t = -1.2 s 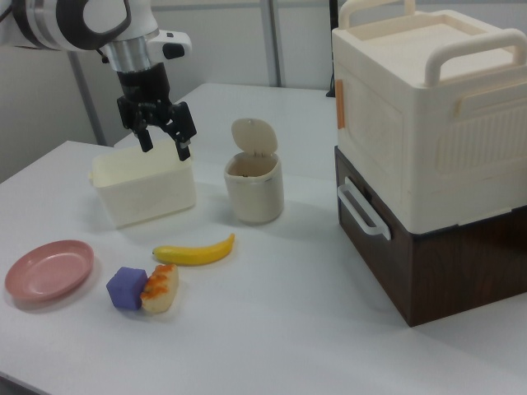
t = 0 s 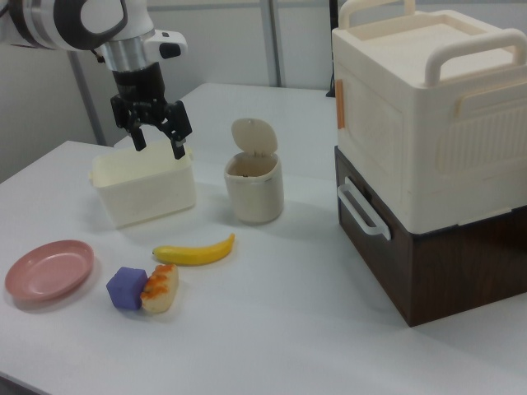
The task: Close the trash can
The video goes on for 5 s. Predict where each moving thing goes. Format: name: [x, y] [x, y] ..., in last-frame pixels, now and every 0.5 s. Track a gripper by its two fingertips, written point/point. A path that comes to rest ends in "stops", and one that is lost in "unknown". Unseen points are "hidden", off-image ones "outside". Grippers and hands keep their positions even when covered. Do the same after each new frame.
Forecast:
gripper: [180, 156]/[145, 149] [178, 156]/[142, 149] [173, 159]/[137, 152] [173, 159]/[137, 152] [173, 159]/[137, 152] [189, 144]/[178, 142] [205, 124]/[205, 124] [225, 108]/[225, 108] [247, 105]/[247, 105] [253, 110]/[253, 110] [257, 120]/[257, 120]

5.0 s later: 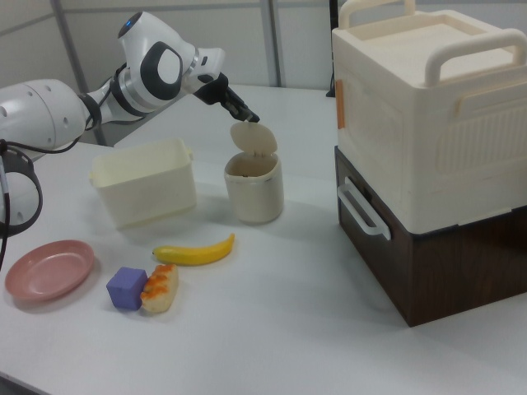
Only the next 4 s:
small cream lidded trash can: [254, 179] [253, 183] [252, 188] stops
gripper: [257, 121]/[257, 121] [246, 145]/[246, 145] [247, 169]/[247, 169] [242, 167]/[242, 166] [224, 118]/[224, 118] [185, 143]/[185, 143] [183, 155]/[164, 148] [192, 150]/[159, 140] [196, 151]/[163, 143]

